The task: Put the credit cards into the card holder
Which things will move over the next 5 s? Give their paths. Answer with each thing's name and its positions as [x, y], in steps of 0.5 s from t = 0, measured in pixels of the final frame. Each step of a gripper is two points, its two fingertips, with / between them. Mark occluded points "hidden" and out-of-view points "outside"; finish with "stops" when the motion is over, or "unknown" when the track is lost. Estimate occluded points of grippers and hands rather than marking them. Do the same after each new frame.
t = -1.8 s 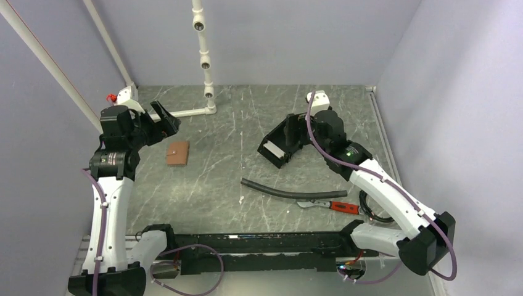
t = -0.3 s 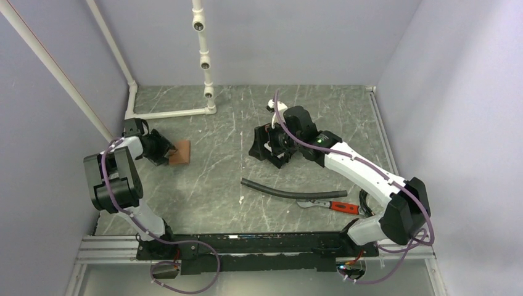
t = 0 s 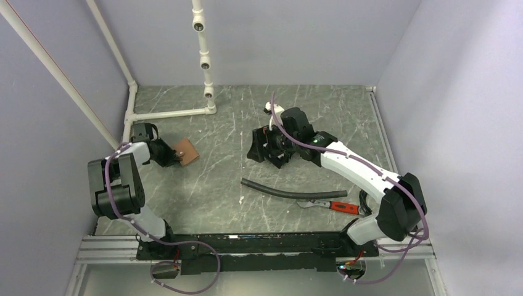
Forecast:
brown leather card holder: [186, 152] [211, 174] [216, 186] [217, 186] [218, 185] [218, 185] [219, 184] [225, 181] [231, 172] [230, 164] [230, 168]
robot's left gripper: [180, 160]/[180, 160] [204, 178]/[204, 178] [200, 193]/[208, 183] [207, 189]/[207, 188] [207, 189]/[211, 185] [208, 187]/[213, 184] [209, 189]/[219, 182] [213, 187]/[219, 183] [225, 174]/[225, 174] [210, 181]/[210, 180] [214, 173]/[222, 168]
robot's right gripper: [248, 156]/[265, 148] [227, 187]/[243, 180] [224, 182]/[237, 180] [218, 183]/[227, 181] [219, 184]/[219, 184] [220, 184]/[220, 184] [222, 183]/[222, 183] [222, 184]/[222, 184] [230, 174]/[230, 174] [233, 165]/[233, 165] [226, 172]/[226, 172]

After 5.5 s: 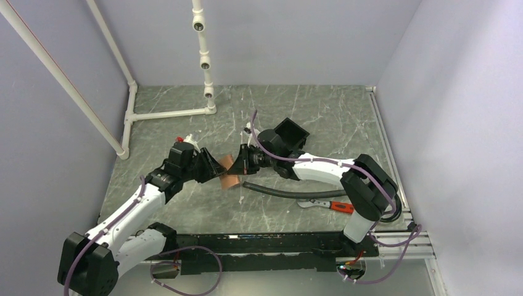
brown leather card holder: [229, 171] [229, 169] [225, 172] [217, 179] [214, 187] [212, 192] [209, 195] [206, 197] [212, 190] [220, 184] [219, 182]
robot's left gripper: [221, 172]/[226, 169] [221, 174]/[226, 170] [216, 175]/[216, 175] [204, 186]/[204, 186] [210, 184]/[210, 184] [198, 193]/[198, 193] [188, 208]/[188, 208] [176, 213]/[186, 191] [179, 194]/[191, 179] [204, 174]/[205, 172] [218, 171]/[220, 170]
robot's right gripper: [228, 172]/[228, 172] [229, 168]/[230, 168] [228, 167]/[228, 167] [220, 177]/[224, 176] [223, 186]/[236, 175] [214, 185]/[220, 182] [207, 197]/[213, 195] [198, 208]/[201, 207] [199, 197]/[203, 195] [213, 185]/[213, 185] [216, 186]/[216, 185]

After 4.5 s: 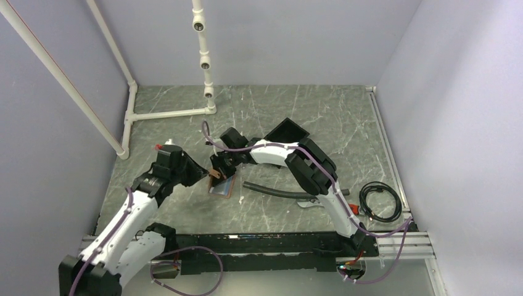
robot's left gripper: [206, 173]/[207, 171] [219, 172]/[220, 171] [205, 184]/[205, 184] [205, 188]/[205, 188] [207, 188]/[207, 188] [207, 188]/[207, 188] [208, 187]/[208, 187] [209, 188]/[209, 188] [210, 189]/[210, 189] stops
robot's right gripper: [214, 185]/[214, 185] [216, 185]/[216, 185] [222, 182]/[222, 182] [228, 183]/[231, 182] [230, 181]/[234, 180] [232, 182]/[237, 181] [230, 181]/[235, 181] [225, 177]/[233, 176] [230, 180]/[238, 179] [225, 180]/[233, 179] [214, 179]/[221, 180]

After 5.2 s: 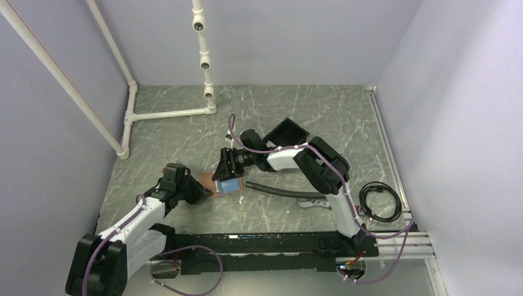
brown leather card holder: [221, 183] [219, 185] [217, 186] [217, 186] [217, 186] [211, 186] [207, 185] [204, 184] [203, 184] [207, 186] [217, 187]
robot's left gripper: [211, 192]/[211, 192] [206, 196]/[206, 196] [204, 194]/[204, 194] [204, 197]/[204, 197] [205, 196]/[205, 196] [204, 198]/[204, 198] [197, 189]/[198, 188] [174, 175]/[181, 167] [177, 175]/[183, 169] [191, 177]/[191, 177] [205, 177]/[205, 177]
robot's right gripper: [212, 179]/[219, 180] [204, 180]/[210, 182] [211, 179]/[221, 178] [220, 182]/[230, 181] [210, 186]/[220, 185] [202, 187]/[210, 188] [199, 185]/[206, 186] [187, 185]/[194, 185] [185, 180]/[192, 179] [198, 186]/[202, 185] [210, 189]/[213, 188]

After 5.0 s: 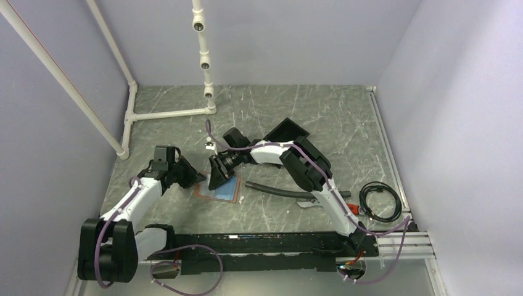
robot's left gripper: [205, 177]/[205, 177] [209, 183]/[209, 183] [204, 193]/[204, 193] [208, 192]/[209, 190] [211, 183]/[214, 177] [209, 181]/[211, 178] [207, 191]/[208, 191] stops
robot's right gripper: [210, 189]/[213, 188] [220, 188]/[226, 186] [222, 180]/[227, 178] [234, 178]/[243, 173] [236, 183]/[245, 180] [227, 174]/[235, 172] [223, 173]/[233, 169] [225, 188]/[229, 187] [220, 188]/[227, 186] [214, 188]/[218, 187] [212, 189]/[214, 188]

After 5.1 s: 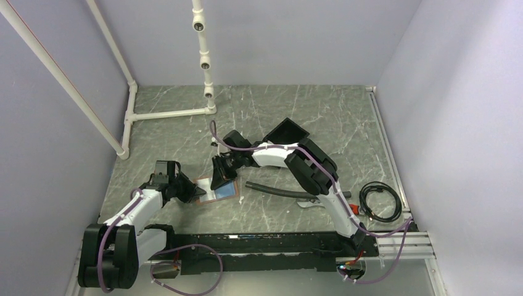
black credit card: hidden hidden hidden hidden hidden hidden hidden hidden hidden [284, 145] [241, 144]
robot's left gripper: [204, 192]/[204, 192] [204, 192]/[204, 192] [204, 192]/[204, 192] [204, 195]/[205, 195] [207, 194]/[207, 194] [206, 193]/[209, 189] [206, 190]/[210, 185] [206, 190]/[210, 185] [205, 189]/[209, 185] [205, 179]/[214, 168] [220, 153]/[223, 143]
robot's right gripper: [211, 189]/[213, 189] [208, 190]/[211, 189] [202, 188]/[205, 188] [245, 143]/[260, 139] [265, 147]/[282, 138] [271, 150]/[290, 145] [267, 152]/[281, 150] [269, 151]/[278, 150] [275, 150]/[276, 150] [283, 146]/[283, 146] [246, 143]/[246, 143]

